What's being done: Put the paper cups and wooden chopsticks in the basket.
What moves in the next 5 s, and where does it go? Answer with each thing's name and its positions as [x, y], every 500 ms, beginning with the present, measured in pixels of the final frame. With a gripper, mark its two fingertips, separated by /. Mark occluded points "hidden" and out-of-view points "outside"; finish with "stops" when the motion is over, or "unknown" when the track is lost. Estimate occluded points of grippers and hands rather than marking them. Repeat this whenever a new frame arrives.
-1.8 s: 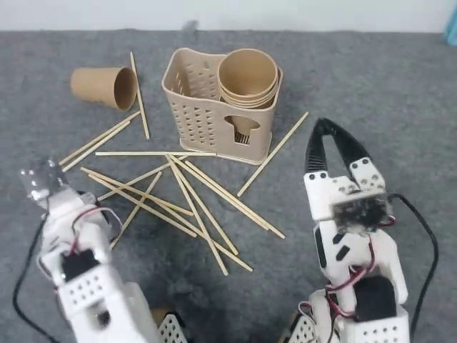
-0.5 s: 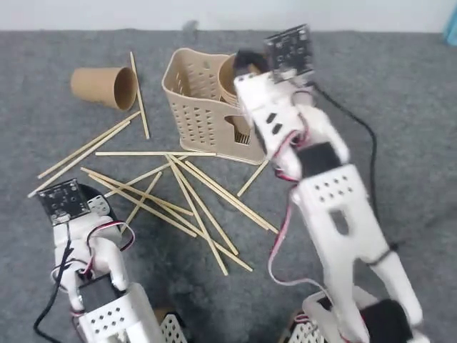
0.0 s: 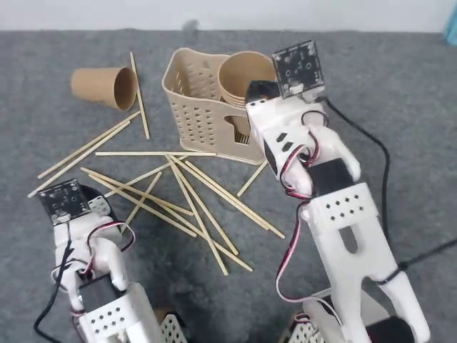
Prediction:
brown paper cup: [104, 87] [104, 87] [104, 87] [104, 87] [104, 87] [104, 87] [104, 87] [99, 89] [77, 89] [53, 93] [33, 120]
left gripper: [74, 187]/[79, 185] [72, 189]/[84, 184] [70, 190]/[89, 183] [66, 185]/[92, 176] [52, 153]/[87, 144] [56, 124]/[95, 114] [83, 98]/[122, 91] [73, 102]/[105, 95] [52, 106]/[80, 96] [34, 109]/[60, 96] outside
right gripper: [251, 84]/[258, 83] [276, 122]/[282, 121] [301, 160]/[307, 159] [321, 191]/[326, 190] stops

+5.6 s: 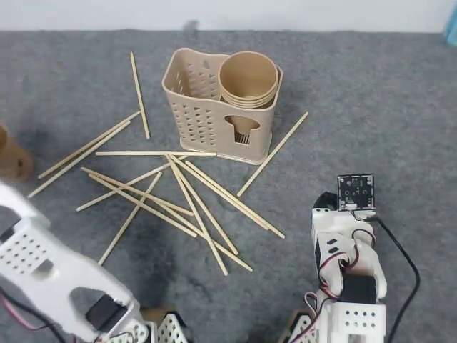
brown paper cup: [9, 154] [9, 152] [9, 152] [9, 152] [9, 152] hidden [154, 40] [193, 40] [231, 42] [236, 56] [246, 77]
left gripper: outside outside [0, 154]/[30, 133] [0, 157]/[29, 138] [0, 153]/[30, 135] [2, 118]/[37, 101] [62, 73]/[106, 61] [166, 45]/[220, 41] [213, 43]/[266, 45] [213, 47]/[272, 56] [210, 52]/[281, 69]

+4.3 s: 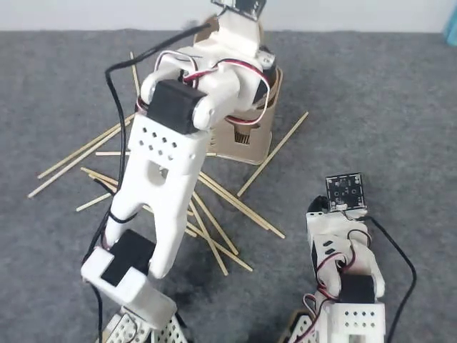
brown paper cup: [231, 46] [244, 72] [247, 78] stops
left gripper: [213, 46]/[264, 50] [213, 48]/[284, 64] [201, 61]/[260, 73] [187, 77]/[225, 81] [222, 66]/[234, 65] [227, 73]/[233, 72] [158, 92]/[165, 92] [112, 152]/[118, 152] [109, 194]/[114, 194] stops
right gripper: [316, 198]/[321, 197] [316, 198]/[321, 197] [316, 198]/[321, 197] [316, 198]/[321, 197] [316, 198]/[321, 197] [316, 198]/[321, 197] [316, 198]/[321, 197] [320, 203]/[326, 201] [329, 202]/[335, 200] [341, 165]/[350, 165] [321, 134]/[340, 137]

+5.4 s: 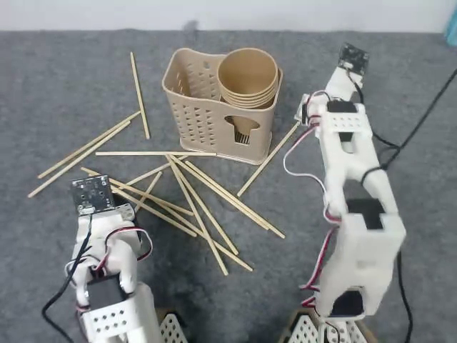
wooden chopstick: [273, 154] [273, 154] [278, 162] [292, 171] [317, 119] [320, 126] [320, 126] [320, 126] [320, 126] [320, 126] [322, 151]
right gripper: [306, 121]/[326, 127] [292, 124]/[306, 129] [294, 124]/[301, 126] [313, 122]/[319, 124] [347, 80]/[354, 81] [356, 107]/[375, 113] [341, 108]/[361, 116] [337, 109]/[354, 117] [335, 109]/[348, 116] [333, 109]/[343, 115] [320, 125]/[326, 126]

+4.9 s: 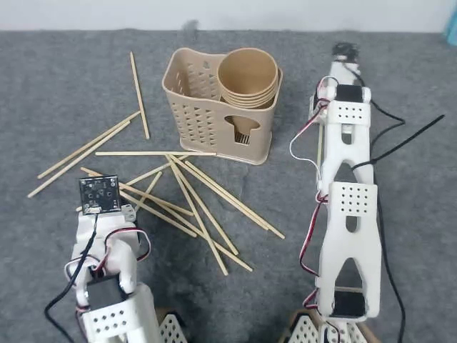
wooden chopstick: [320, 146] [330, 170] [339, 191] [309, 138] [279, 84] [232, 30] [193, 35] [187, 54] [182, 85] [182, 93] [184, 95]
right gripper: [318, 120]/[324, 121] [327, 145]/[333, 146] [336, 156]/[342, 156] [309, 106]/[317, 105] [282, 57]/[292, 55] [236, 6]/[246, 2] [190, 7]/[197, 7] [183, 36]/[192, 33] [209, 58]/[227, 53] [304, 144]/[325, 144] [326, 213]/[345, 216]

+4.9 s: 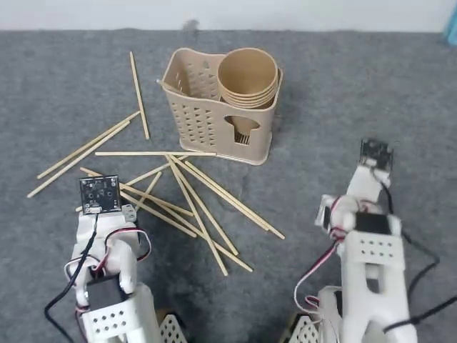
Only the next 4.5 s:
wooden chopstick: [89, 144] [89, 144] [89, 144] [90, 145] [90, 145] [91, 145] [89, 145] [72, 150] [47, 161] [21, 171]
left gripper: [113, 198]/[119, 197] [93, 198]/[99, 197] [72, 165]/[87, 165] [69, 146]/[87, 147] [77, 141]/[93, 144] [81, 139]/[96, 144] [84, 141]/[94, 145] [69, 145]/[75, 148] [41, 151]/[48, 151] [13, 156]/[20, 154]
right gripper: [327, 211]/[346, 214] [322, 222]/[341, 226] stops

